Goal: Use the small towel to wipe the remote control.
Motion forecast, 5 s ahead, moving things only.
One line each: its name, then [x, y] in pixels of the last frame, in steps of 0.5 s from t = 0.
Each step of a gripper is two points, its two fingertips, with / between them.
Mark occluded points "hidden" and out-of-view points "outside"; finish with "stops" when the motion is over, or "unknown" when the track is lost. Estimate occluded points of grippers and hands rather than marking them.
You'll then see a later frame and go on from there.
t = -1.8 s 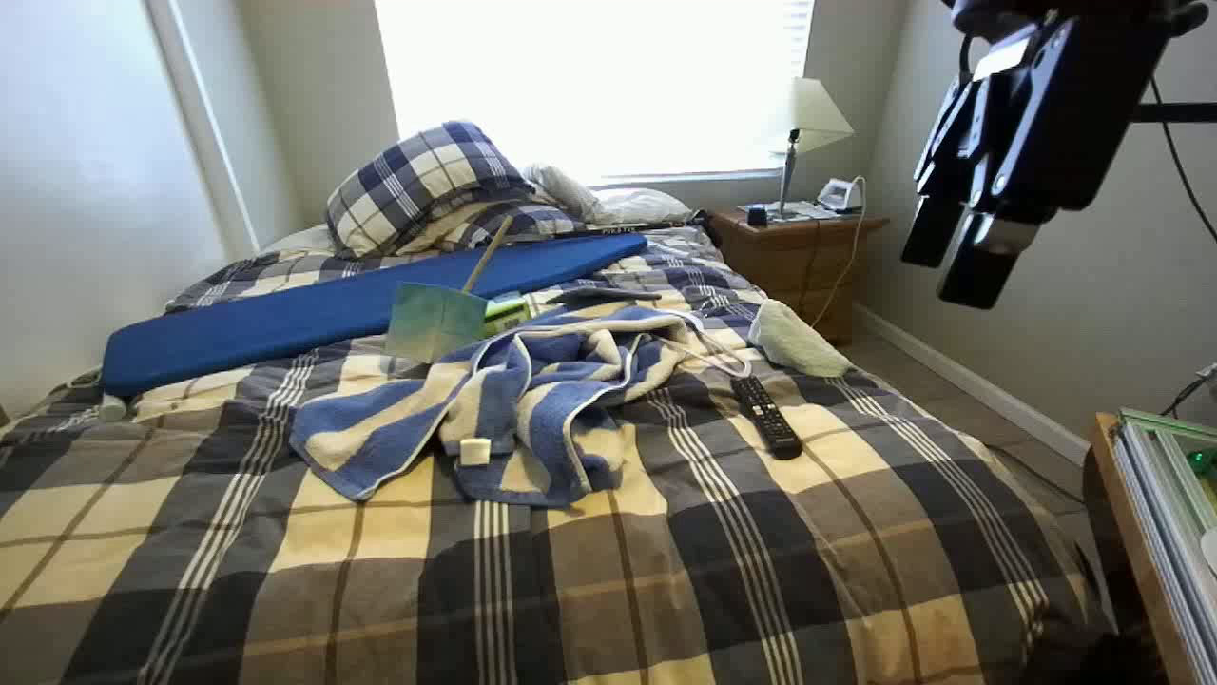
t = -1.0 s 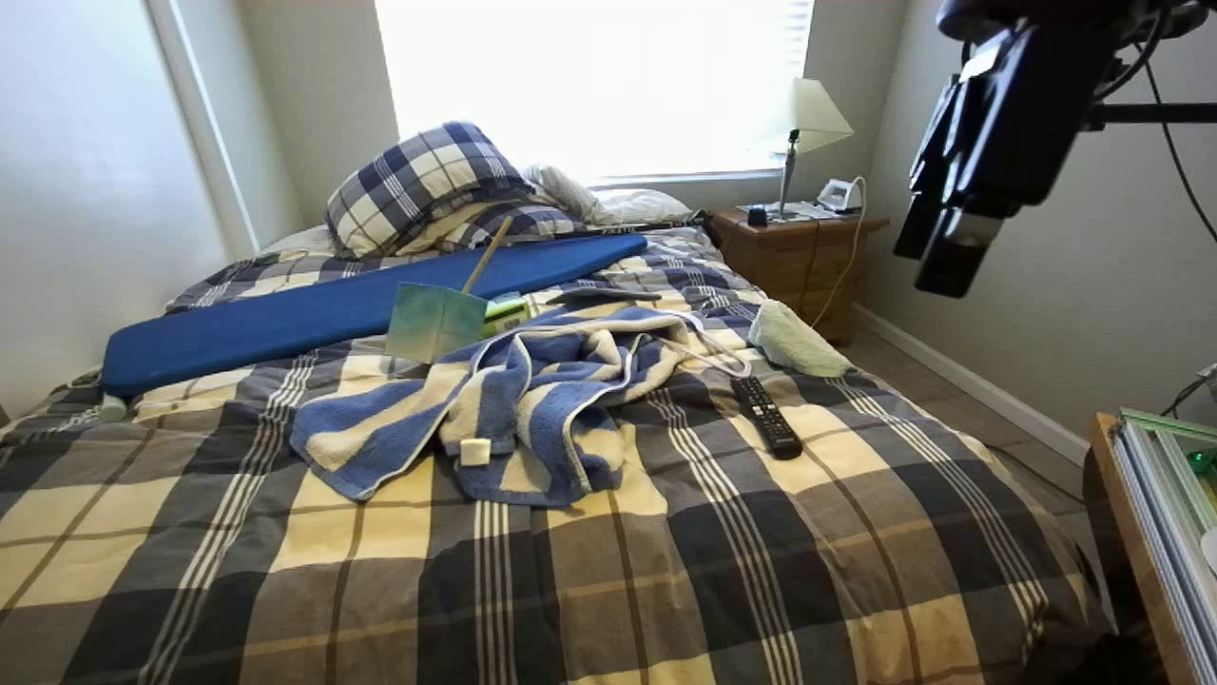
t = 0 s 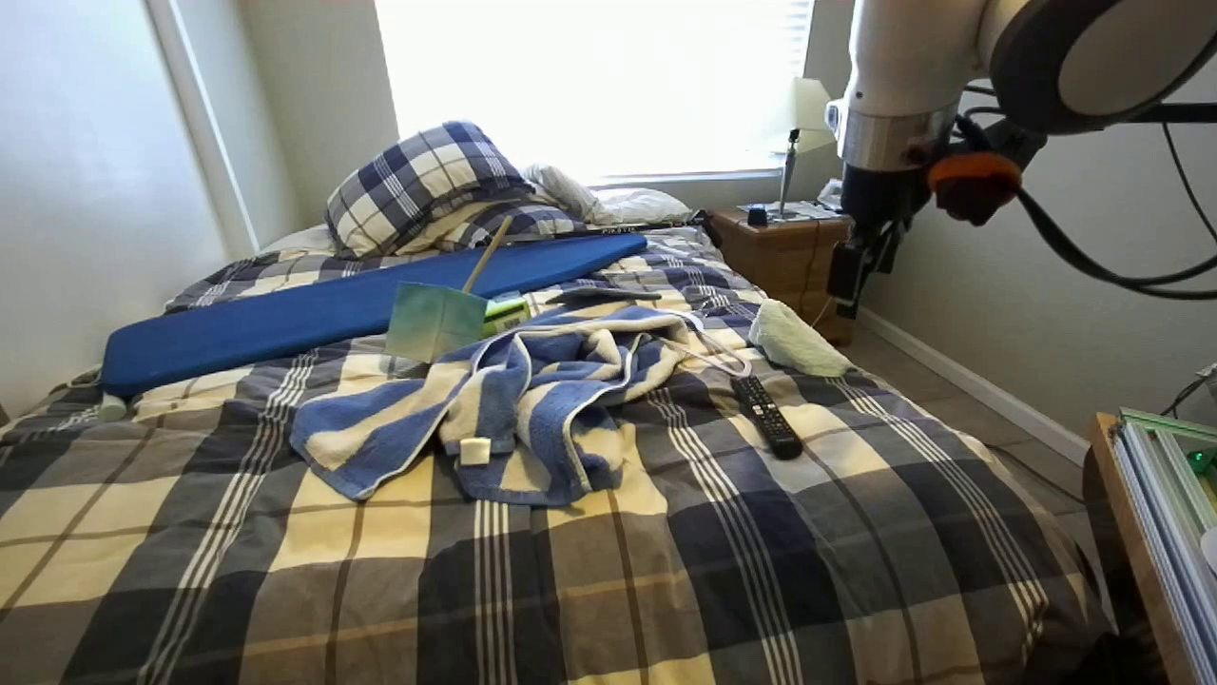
gripper: [879, 274]/[846, 316] [875, 301]/[843, 342] [874, 299]/[842, 341] [884, 275]/[850, 321] [859, 310]/[828, 353] [829, 338]/[802, 378] [828, 346]/[805, 384] [814, 356]/[802, 373] [808, 363]/[807, 365] [823, 355]/[805, 373] [810, 360]/[809, 361]

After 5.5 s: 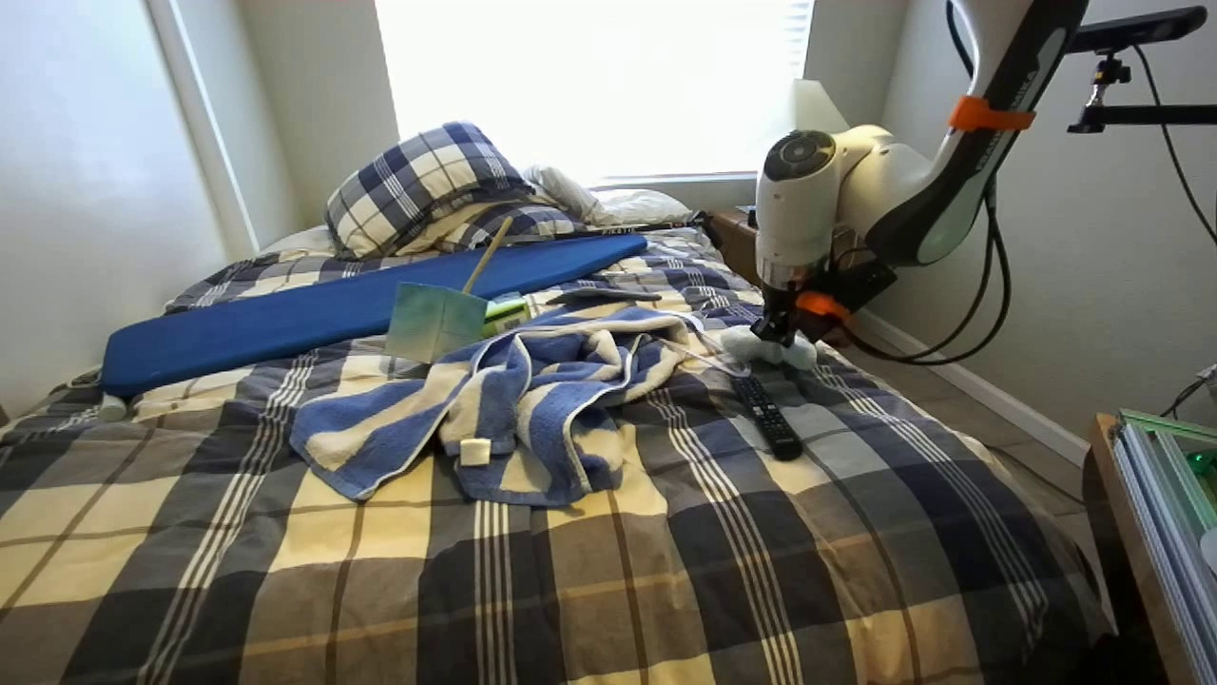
small light green towel: [768, 348] [754, 372] [749, 395] [756, 406] [761, 407] stops
gripper: [785, 345]/[785, 345] [748, 345]/[747, 346] [766, 401]/[765, 401] [809, 432]/[809, 433] [811, 391]/[811, 391] [827, 367]/[804, 381] [801, 306]/[756, 325] [797, 356]/[748, 369] [781, 381]/[741, 391] [771, 401]/[751, 406] [762, 408]/[761, 408]

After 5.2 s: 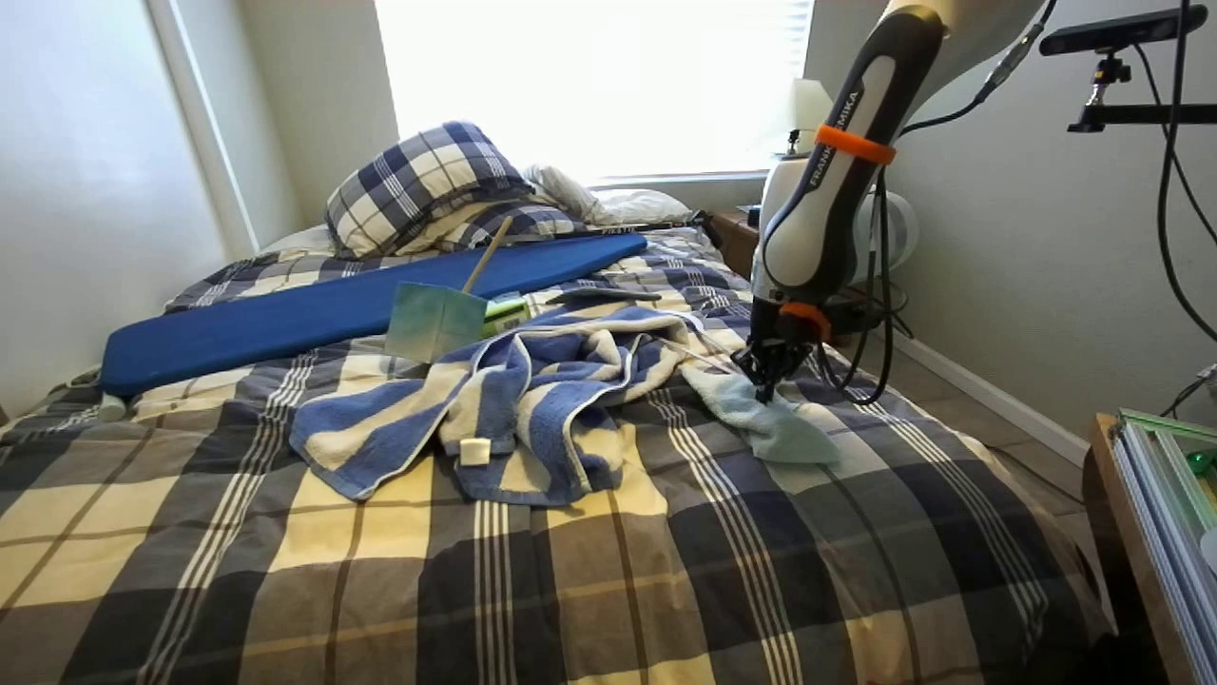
small light green towel: [763, 415] [768, 400] [764, 405] [784, 435] [789, 448] [791, 459] [793, 467] [799, 482] [812, 490] [807, 480] [801, 465]
black remote control: hidden [766, 417] hidden hidden hidden [772, 422] [772, 422] [778, 438] [788, 454] [790, 451] [788, 442]
gripper: [764, 403]/[763, 404] [770, 376]/[769, 376] [759, 387]/[757, 387] [790, 427]/[788, 428] [792, 436]/[791, 436] [791, 427]/[790, 428] [791, 429]/[790, 429] [795, 452]/[794, 453] [834, 497]/[833, 498] [816, 472]/[815, 472] [801, 448]/[799, 448]

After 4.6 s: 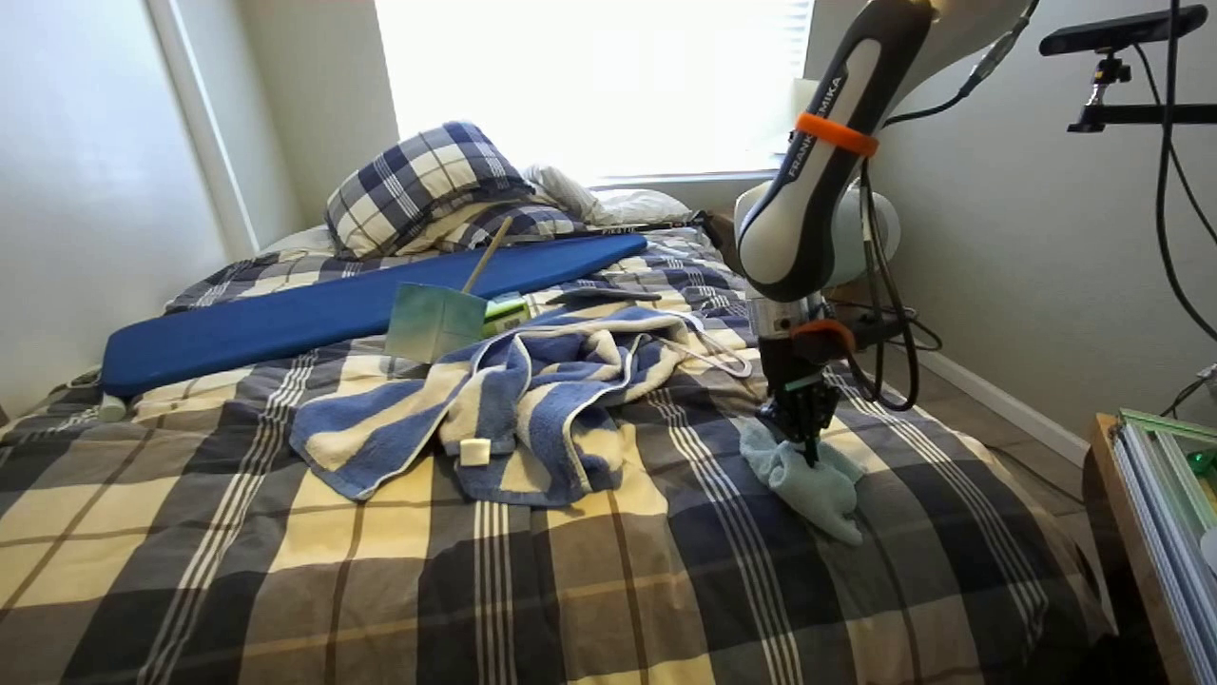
small light green towel: [804, 478] [801, 462] [794, 442] [790, 424] [787, 419] [787, 434] [788, 447] [795, 449] [799, 448] [788, 427] [777, 387]
gripper: [811, 467]/[810, 467] [800, 443]/[798, 444] [794, 420]/[793, 420] [791, 399]/[790, 399] [788, 383]/[787, 383] [778, 400]/[776, 400] [791, 448]/[790, 448] [821, 466]/[820, 467] [806, 432]/[805, 433] [790, 398]/[789, 398] [787, 376]/[786, 377]

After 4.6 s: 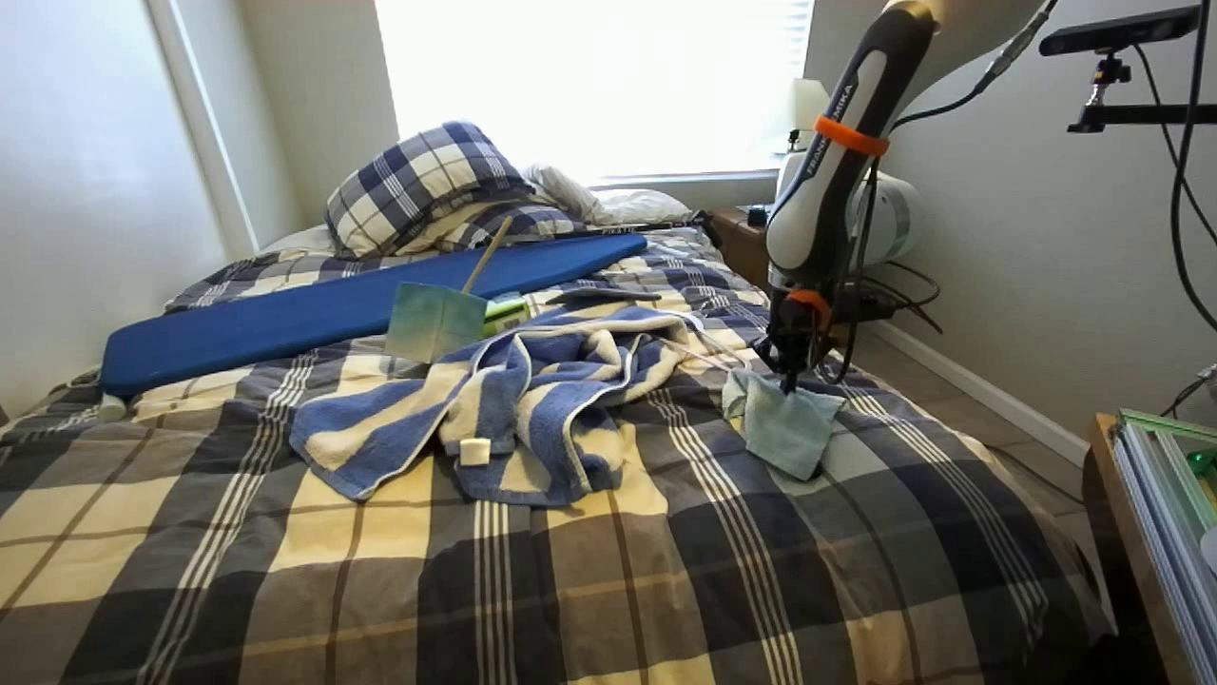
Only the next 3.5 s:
small light green towel: [785, 422] [775, 379] [764, 335] [729, 349] [693, 363] [679, 369] stops
gripper: [789, 394]/[788, 394] [783, 366]/[782, 366] [764, 294]/[763, 294] [730, 270]/[728, 270] [691, 298]/[666, 298] [780, 366]/[735, 376] [851, 303]/[800, 324] [835, 219]/[786, 240]

